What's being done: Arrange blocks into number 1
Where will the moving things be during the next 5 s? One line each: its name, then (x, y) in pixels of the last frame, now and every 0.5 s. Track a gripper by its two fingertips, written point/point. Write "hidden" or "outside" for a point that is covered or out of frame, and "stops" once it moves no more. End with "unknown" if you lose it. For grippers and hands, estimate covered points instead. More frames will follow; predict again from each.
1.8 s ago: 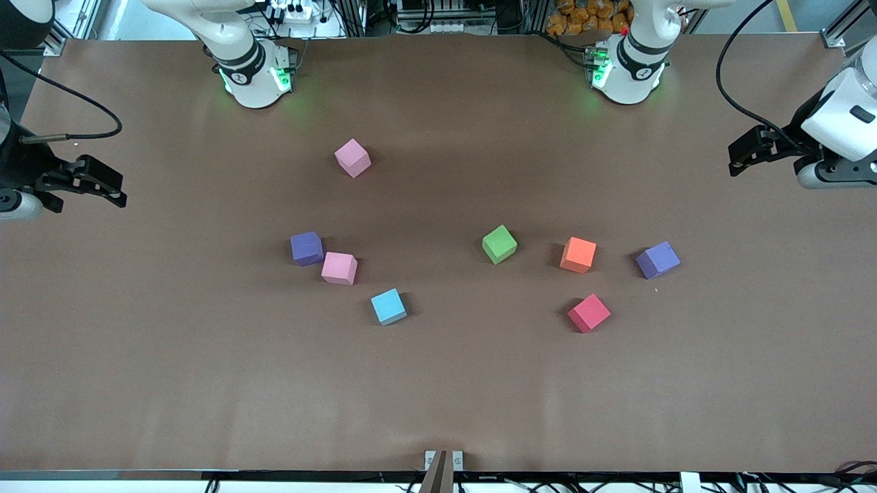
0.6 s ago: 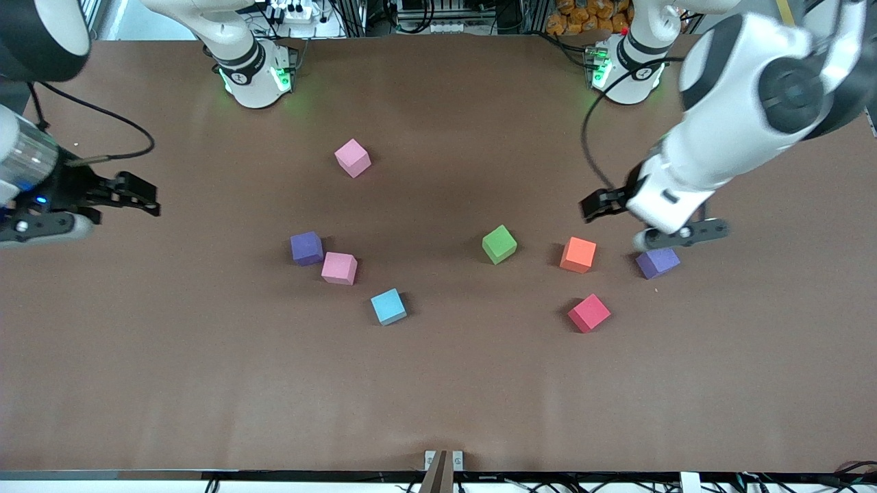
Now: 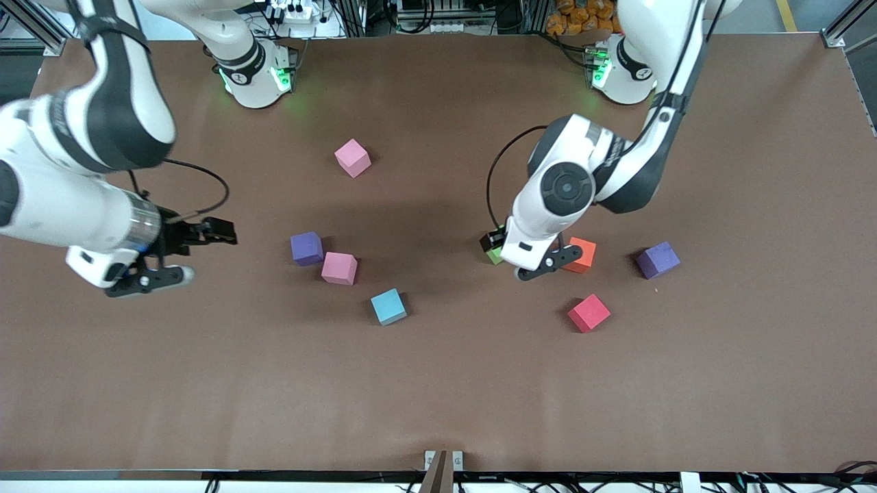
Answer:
green block: (499, 244) (499, 244) (499, 244) (485, 237) hidden hidden hidden hidden hidden (434, 144) (434, 144)
purple block: (306, 248) (306, 248) (306, 248) (306, 248) (306, 249) (306, 251) (307, 252) (303, 245) (301, 228) (342, 203) (413, 180)
robot's left gripper: (494, 245)/(531, 230) (490, 254)/(522, 237) (489, 256)/(519, 239) (477, 248)/(496, 238) (440, 205)/(461, 202) (422, 163)/(443, 164) (420, 148)/(441, 148) (423, 146)/(445, 146) (418, 157)/(452, 156) (469, 208)/(506, 198) (562, 260)/(603, 250)
robot's right gripper: (188, 249)/(232, 239) (242, 246)/(281, 234) (271, 239)/(307, 224) (281, 238)/(315, 224) (285, 240)/(319, 232) (288, 245)/(322, 237) (293, 250)/(316, 245) (293, 248)/(312, 244) (285, 220)/(308, 218) (332, 199)/(354, 196) (403, 175)/(423, 171)

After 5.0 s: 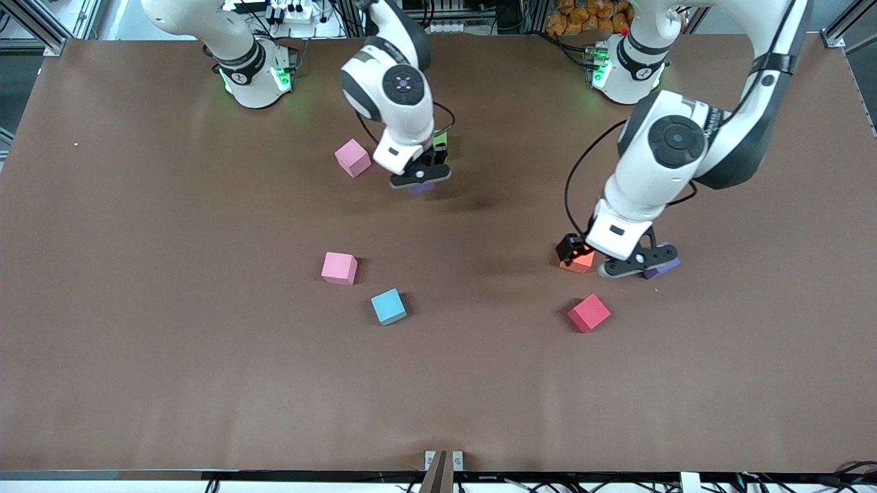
purple block: (419, 178) (436, 169) stops
orange block: (578, 255) (578, 255) (578, 255) (578, 255) (578, 255) (578, 255) (578, 255) (577, 253) (557, 255) (497, 239) (452, 223)
robot's left gripper: (567, 263)/(608, 252) (597, 274)/(638, 263) (593, 275)/(635, 265) (592, 272)/(635, 263) (583, 254)/(626, 256) (575, 246)/(614, 256) (561, 250)/(597, 259) (563, 245)/(593, 253) (552, 244)/(575, 251) (486, 226)/(508, 230) (442, 212)/(463, 215)
robot's right gripper: (408, 174)/(428, 170) (431, 163)/(449, 160) (425, 165)/(444, 163) (421, 164)/(450, 161) (400, 181)/(435, 182) (343, 225)/(378, 231) (304, 259)/(341, 261) (310, 267)/(346, 271) (318, 268)/(353, 271) (324, 268)/(351, 271) (321, 272)/(343, 275)

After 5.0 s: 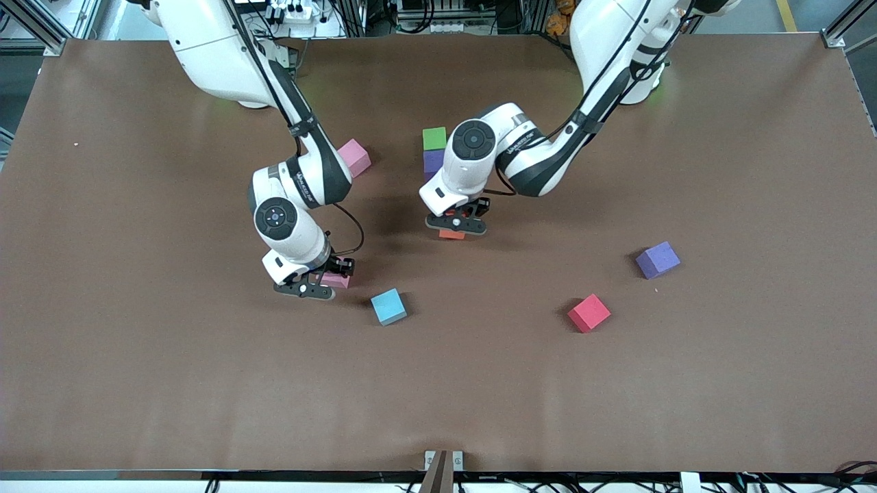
orange block: (452, 225) (446, 213) (441, 202) (441, 198) (439, 195) (438, 192) stops
pink block: (333, 273) (328, 268) (324, 263) (325, 259) (329, 255) (332, 252) (333, 250) (342, 245) (386, 230) (417, 222) (437, 216)
robot's left gripper: (443, 213)/(464, 216) (437, 203)/(457, 206) (431, 192)/(451, 194) (430, 188)/(450, 189) (429, 186)/(449, 187) (427, 183)/(447, 184) (425, 182)/(447, 182) (423, 190)/(458, 189) (503, 239)/(543, 229) (581, 271)/(622, 266) (579, 275)/(618, 269)
robot's right gripper: (321, 271)/(344, 274) (314, 271)/(337, 274) (310, 261)/(334, 264) (313, 256)/(336, 259) (316, 254)/(340, 256) (320, 249)/(343, 252) (321, 248)/(344, 250) (328, 244)/(351, 247) (371, 230)/(395, 229) (418, 218)/(441, 218) (424, 216)/(446, 216)

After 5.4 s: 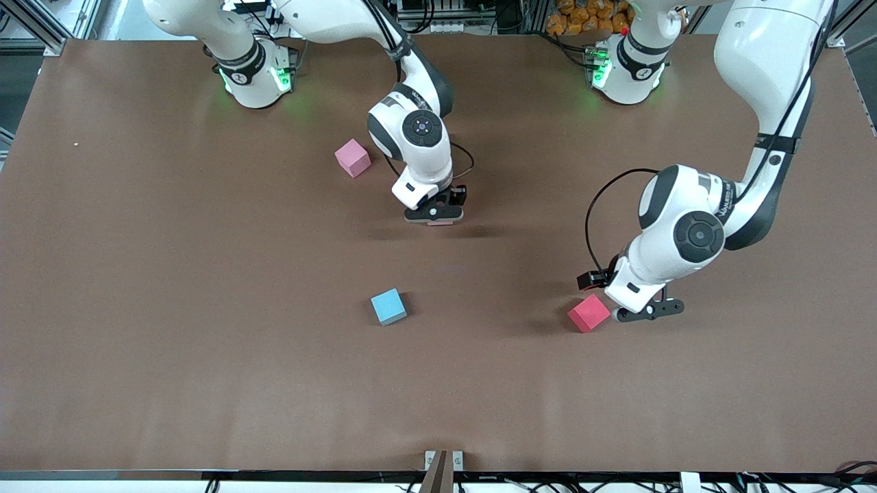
red block: (589, 314) (589, 314) (589, 314) (589, 314) (589, 314) (592, 314) (594, 312) (547, 302) (495, 274) (460, 248) (448, 238)
robot's left gripper: (586, 287)/(624, 280) (577, 291)/(614, 284) (579, 300)/(616, 294) (576, 319)/(611, 309) (571, 318)/(605, 305) (575, 317)/(609, 303) (585, 316)/(607, 307) (540, 305)/(563, 300) (479, 271)/(503, 270) (445, 244)/(468, 244) (435, 237)/(458, 237)
robot's right gripper: (427, 210)/(450, 209) (425, 208)/(450, 207) (407, 217)/(443, 218) (335, 241)/(371, 250) (246, 253)/(289, 253) (175, 249)/(224, 244) (116, 234)/(169, 228) (101, 225)/(157, 219) (87, 225)/(144, 221) stops

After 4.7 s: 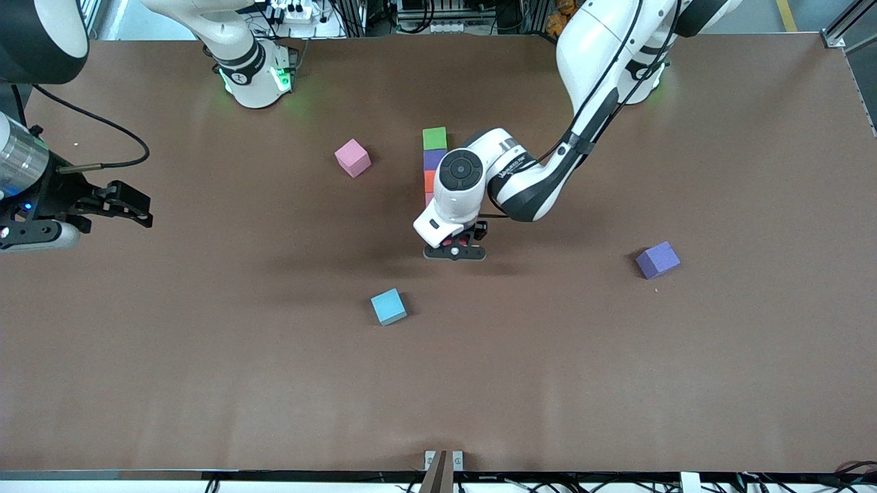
red block: (452, 241) (447, 237) (444, 235) (441, 232) stops
robot's left gripper: (441, 240)/(464, 241) (434, 235)/(456, 235) (428, 232)/(451, 232) (426, 231)/(448, 231) (422, 227)/(455, 226) (418, 228)/(455, 228) (478, 246)/(521, 237) (595, 254)/(644, 244) (672, 216)/(728, 208) (716, 193)/(774, 185) (734, 183)/(792, 178)

